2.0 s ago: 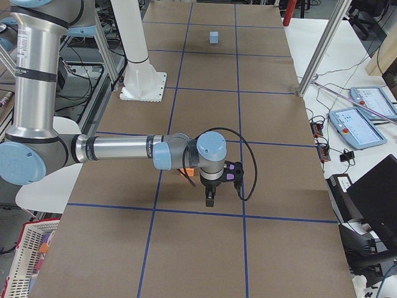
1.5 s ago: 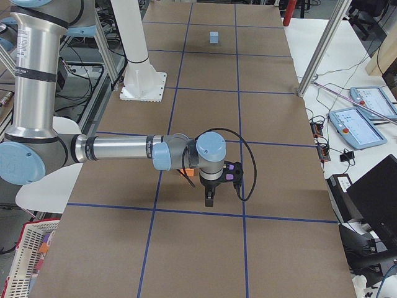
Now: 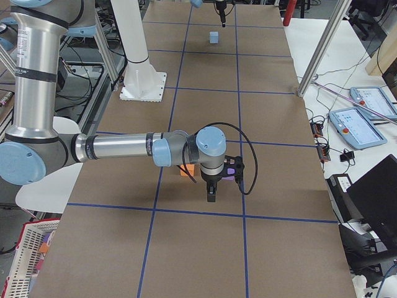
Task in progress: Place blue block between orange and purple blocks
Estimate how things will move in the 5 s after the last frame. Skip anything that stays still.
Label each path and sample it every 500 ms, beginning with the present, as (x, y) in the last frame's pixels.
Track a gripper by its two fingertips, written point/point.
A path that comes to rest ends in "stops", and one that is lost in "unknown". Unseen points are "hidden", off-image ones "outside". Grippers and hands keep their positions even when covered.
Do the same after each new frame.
light blue block: (214, 38) (214, 38) (214, 38) (214, 38) (214, 38) (215, 37) (222, 45) (227, 60) (227, 77) (226, 82) (225, 85)
robot's left gripper: (223, 20)/(225, 26) (219, 26)/(220, 32) (216, 30)/(217, 36) (215, 32)/(216, 39) (215, 34)/(215, 39) (216, 34)/(216, 37) (225, 38)/(226, 41) (228, 56)/(229, 60) (229, 75)/(229, 79) (228, 80)/(228, 85) (227, 81)/(226, 87)
robot's right gripper: (213, 176)/(212, 198) (213, 176)/(212, 198) (212, 177)/(212, 198) (212, 177)/(211, 198) (212, 177)/(211, 198) (210, 178)/(210, 199) (210, 178)/(209, 199) (214, 173)/(213, 194) (215, 171)/(215, 191) (215, 170)/(216, 191) (216, 165)/(216, 186)

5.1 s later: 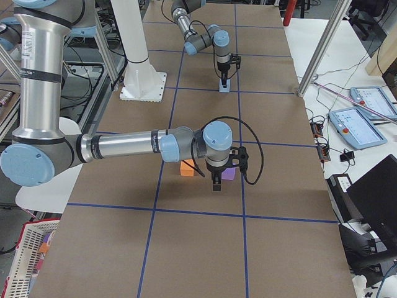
robot's left gripper: (227, 81)/(226, 87) (230, 76)/(228, 85) (240, 61)/(239, 69) (239, 39)/(237, 47) (238, 25)/(235, 32) stops
robot's right gripper: (216, 165)/(217, 186) (227, 154)/(229, 174) (251, 114)/(253, 132) (249, 81)/(250, 94) (242, 66)/(240, 76) (235, 68)/(233, 77) (230, 74)/(229, 82) (228, 79)/(227, 87) (226, 82)/(225, 90) (226, 84)/(225, 89) (227, 73)/(226, 78)

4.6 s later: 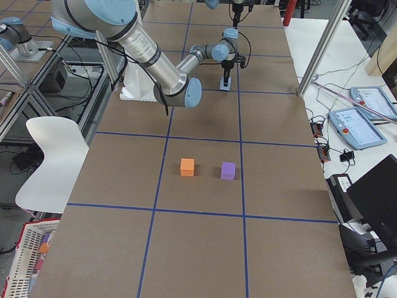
light blue block: (225, 84) (228, 85) (231, 86) (227, 107) (222, 129) (218, 146) (214, 160) (211, 163) (208, 166) stops
robot's right gripper: (226, 81)/(225, 86) (228, 72)/(227, 77) (232, 81)/(232, 87) (227, 104)/(229, 111) (216, 134)/(218, 143) (215, 150)/(216, 159) (215, 155)/(216, 165) (211, 157)/(212, 166) (209, 161)/(210, 170) stops

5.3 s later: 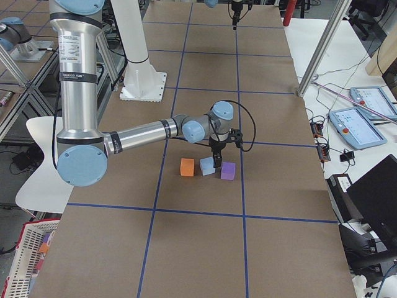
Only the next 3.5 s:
robot's left gripper: (238, 21)/(235, 29) (238, 11)/(234, 19) outside outside outside stops
robot's right gripper: (213, 152)/(215, 167) (225, 154)/(228, 172) (218, 173)/(222, 194) (209, 179)/(211, 201) (208, 184)/(207, 206) (210, 183)/(210, 205) stops

